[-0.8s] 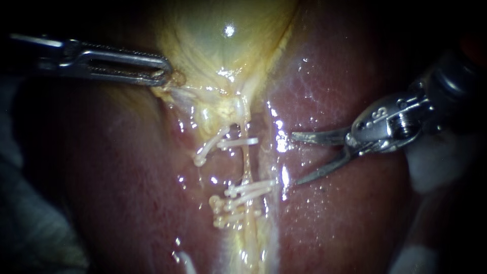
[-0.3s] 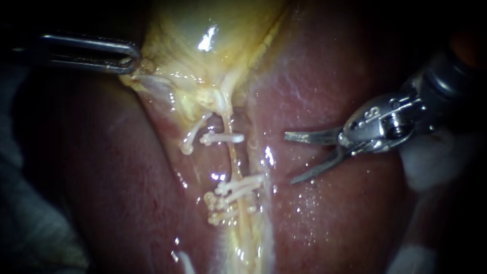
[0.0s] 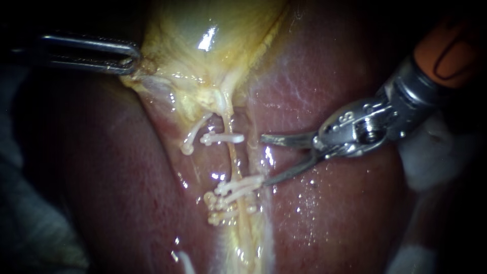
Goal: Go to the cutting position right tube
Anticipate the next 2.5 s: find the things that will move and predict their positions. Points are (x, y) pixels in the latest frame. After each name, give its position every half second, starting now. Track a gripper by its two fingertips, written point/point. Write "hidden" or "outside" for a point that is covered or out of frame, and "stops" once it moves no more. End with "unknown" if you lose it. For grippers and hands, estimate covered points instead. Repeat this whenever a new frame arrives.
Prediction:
thin tube with white clips: (234, 157) (232, 157) (231, 157) (224, 156) (218, 156) (215, 155)
right gripper: (260, 139)/(261, 185) (242, 140)/(235, 174) (210, 155)/(215, 190) (195, 159)/(201, 192) (179, 162)/(188, 195) (170, 164)/(180, 197)

